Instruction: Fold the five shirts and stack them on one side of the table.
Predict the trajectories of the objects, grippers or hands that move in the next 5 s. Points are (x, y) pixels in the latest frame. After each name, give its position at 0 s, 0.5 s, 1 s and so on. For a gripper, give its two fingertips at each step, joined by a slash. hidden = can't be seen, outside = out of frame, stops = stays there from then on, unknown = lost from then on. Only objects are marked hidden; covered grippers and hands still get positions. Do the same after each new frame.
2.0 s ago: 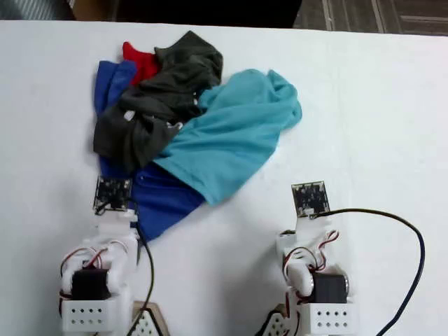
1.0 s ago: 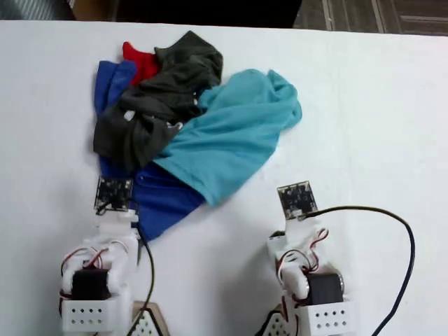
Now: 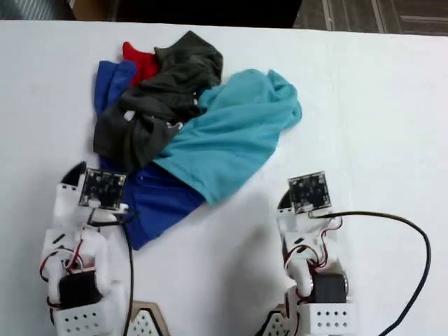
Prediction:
dark grey shirt: (157, 102) (157, 102) (157, 102) (159, 104) (132, 104) (38, 117) (25, 148) (27, 155) (27, 155) (23, 157) (10, 162)
turquoise shirt: (230, 134) (230, 134) (230, 134) (230, 134) (203, 133) (162, 129) (162, 129) (162, 129) (145, 123) (108, 122) (12, 134)
white shirt: hidden hidden hidden hidden hidden (209, 153) (209, 153) (209, 153) (184, 152) (143, 155) (53, 173)
red shirt: (162, 128) (162, 128) (162, 128) (162, 128) (162, 129) (161, 129) (161, 129) (161, 129) (160, 130) (158, 130) (149, 132)
blue shirt: (140, 162) (140, 162) (140, 162) (140, 162) (139, 162) (137, 162) (137, 162) (137, 162) (135, 163) (131, 166) (122, 174)
left gripper: (83, 162)/(92, 167) (107, 142)/(121, 147) (125, 126)/(151, 133) (128, 130)/(162, 138) (85, 131)/(94, 133) outside outside (119, 129)/(173, 148) (79, 136)/(107, 145) (46, 141)/(55, 144) outside
right gripper: (290, 190)/(298, 188) (310, 185)/(318, 182) (327, 180)/(335, 175) (329, 177)/(337, 173) (328, 178)/(337, 174) (327, 180)/(335, 176) stops

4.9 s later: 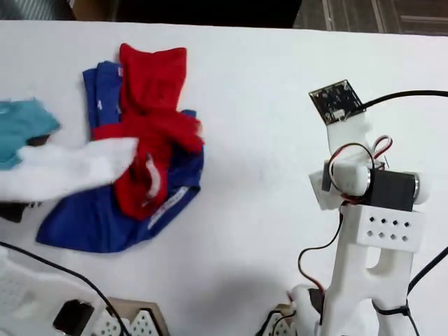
dark grey shirt: (10, 162) (10, 160) hidden (8, 155) stops
turquoise shirt: (13, 133) (8, 138) (8, 138) (7, 134) (4, 126) (3, 125) (3, 125) (3, 125) (3, 125) hidden (3, 125)
white shirt: (55, 170) (49, 183) (49, 183) (33, 182) hidden hidden (1, 185) (1, 185) (1, 185) hidden (1, 185)
red shirt: (149, 132) (150, 133) (150, 133) (144, 136) (114, 145) (107, 147) (107, 147) (107, 147) (111, 146) (209, 126) (269, 135)
blue shirt: (122, 174) (122, 174) (122, 174) (113, 165) (78, 166) (68, 167) stops
left gripper: outside outside (63, 160)/(121, 171) (46, 190)/(65, 194) outside outside outside outside outside (25, 162)/(79, 169) (73, 176)/(122, 192)
right gripper: (326, 181)/(334, 177) (326, 181)/(334, 177) (326, 181)/(334, 177) (326, 181)/(337, 175) (301, 179)/(319, 168) (211, 182)/(229, 160) (105, 186)/(123, 151) (128, 176)/(134, 168) (151, 136)/(157, 129) (294, 74)/(301, 69) (348, 77)/(356, 73)

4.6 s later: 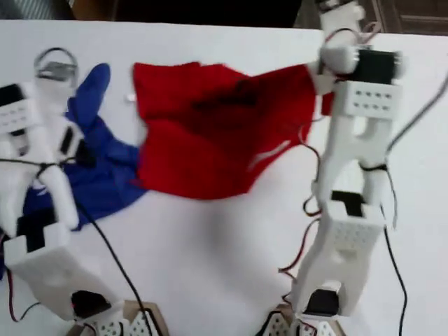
red shirt: (227, 126) (280, 137) (286, 146) (286, 146) (286, 146) (286, 146) (286, 146) (286, 146) (293, 147) (303, 154) (309, 158)
blue shirt: (66, 167) (68, 169) (41, 168) (42, 171) (43, 174) stops
left gripper: (42, 157)/(95, 166) (81, 181)/(128, 198) (14, 192)/(23, 194) (38, 175)/(62, 181) (61, 158)/(100, 168) (71, 151)/(119, 161) (59, 157)/(107, 165) (47, 164)/(95, 169) (75, 155)/(123, 166) (109, 136)/(155, 151) (140, 126)/(179, 141)
right gripper: (312, 73)/(319, 68) (357, 78)/(365, 75) (357, 87)/(406, 74) (311, 136)/(353, 113) (264, 184)/(300, 153) (234, 208)/(262, 176) (227, 195)/(246, 175) (220, 182)/(229, 173) (233, 192)/(240, 185) (290, 218)/(298, 212) (315, 223)/(323, 219)

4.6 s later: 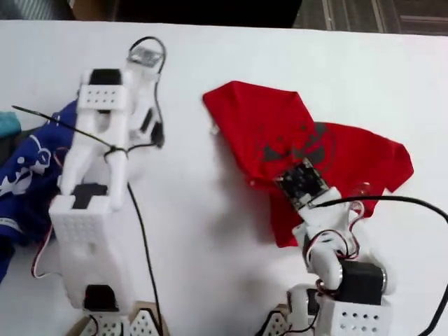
red shirt: (305, 155) (310, 158) (315, 161) (318, 162) (310, 160) (291, 154) (272, 149) (262, 155) (258, 161) stops
left gripper: (116, 132)/(161, 147) (146, 124)/(184, 140) (176, 117)/(207, 132) (206, 117)/(229, 131) (211, 117)/(226, 128) (175, 104)/(187, 111) (139, 90)/(147, 94) (112, 135)/(119, 137) (101, 163)/(109, 166) (112, 155)/(120, 157) (117, 160)/(125, 162)
right gripper: (303, 223)/(311, 218) (317, 222)/(326, 219) (332, 222)/(340, 219) (340, 221)/(348, 220) (333, 221)/(341, 219) (319, 219)/(327, 217) (305, 217)/(313, 214) (275, 214)/(297, 200) (269, 209)/(302, 191) (279, 194)/(314, 181) (263, 170)/(297, 161)

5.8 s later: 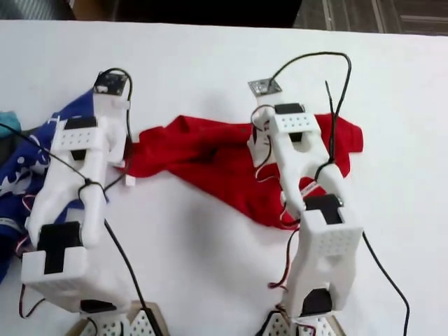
red shirt: (258, 161) (258, 160) (258, 160) (257, 166) (255, 176) (252, 178) (252, 178) (252, 178) (252, 178) (254, 177) (264, 167)
left gripper: (118, 162)/(127, 165) (118, 162)/(127, 165) (117, 161)/(126, 163) (123, 161)/(131, 163) (141, 164)/(149, 167) (144, 174)/(152, 178) (143, 174)/(150, 178) (141, 174)/(149, 178) (141, 174)/(149, 178) (141, 170)/(149, 174) (140, 150)/(147, 154)
right gripper: (261, 155)/(274, 151) (266, 146)/(275, 144) (277, 137)/(285, 135) (288, 138)/(296, 135) (305, 159)/(313, 155) (298, 197)/(306, 192) (301, 199)/(309, 195) (306, 200)/(313, 196) (311, 196)/(318, 192) (305, 191)/(313, 187) (324, 155)/(332, 151)

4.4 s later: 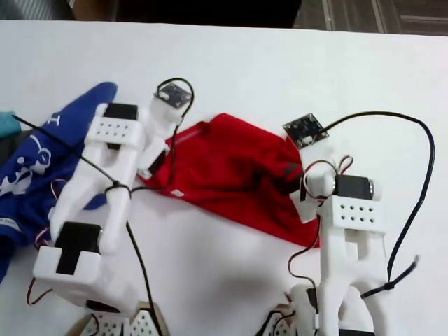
red shirt: (252, 178) (262, 169) (269, 159) (264, 151) (259, 143) (255, 139) (243, 193) (237, 206) (221, 184) (208, 179) (207, 182)
left gripper: (141, 174)/(149, 178) (140, 154)/(148, 158) (132, 136)/(140, 139) (101, 124)/(109, 127) (69, 112)/(78, 115) (44, 102)/(54, 105) (20, 136)/(22, 138) (18, 131)/(23, 133) (60, 99)/(69, 101) (87, 105)/(96, 108) (98, 133)/(106, 136)
right gripper: (302, 198)/(309, 194) (320, 162)/(328, 158) (340, 131)/(350, 127) (369, 119)/(380, 117) (398, 108)/(411, 106) (424, 96)/(438, 97) (438, 185)/(445, 188) (424, 154)/(433, 153) (373, 75)/(388, 71) (325, 78)/(342, 73) (286, 102)/(304, 94)

